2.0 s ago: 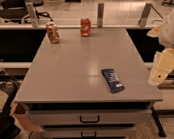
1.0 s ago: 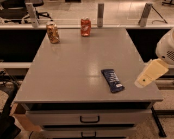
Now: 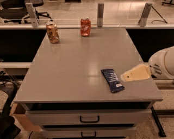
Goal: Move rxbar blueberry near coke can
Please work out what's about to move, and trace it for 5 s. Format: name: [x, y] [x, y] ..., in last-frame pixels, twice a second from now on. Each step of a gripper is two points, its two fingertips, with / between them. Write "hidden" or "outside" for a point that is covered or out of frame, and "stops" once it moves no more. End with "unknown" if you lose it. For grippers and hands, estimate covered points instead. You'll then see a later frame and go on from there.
robot gripper with yellow fingers: [122, 78]/[159, 53] [121, 75]/[159, 51] [117, 77]/[156, 54] [112, 80]/[149, 61] [105, 83]/[142, 65] [99, 83]/[137, 67] [95, 84]/[133, 69] [94, 86]/[131, 71] [92, 89]/[129, 74] [97, 85]/[124, 74] [102, 82]/[119, 74]

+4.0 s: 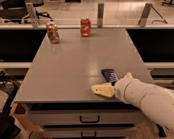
blue rxbar snack bar: [112, 80] [112, 80] [112, 80] [111, 80] [111, 77] [117, 59] [117, 45] [114, 37] [113, 37] [108, 35] [105, 32]
robot gripper with yellow fingers: [92, 89]/[129, 74] [97, 85]/[124, 74] [102, 82]/[119, 74] [105, 80]/[116, 75] [104, 77]/[115, 72] [111, 59]/[121, 54] [112, 45]/[121, 41] [111, 38]/[118, 33] [110, 37]/[117, 33] [104, 35]/[112, 31] [102, 32]/[109, 28]

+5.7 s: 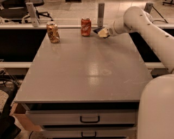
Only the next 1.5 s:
blue rxbar snack bar: [101, 33] [101, 33] [100, 37] [100, 41]
robot gripper with yellow fingers: [99, 33]/[105, 30] [98, 34]/[104, 30] [95, 37]/[106, 30] [93, 39]/[108, 30]

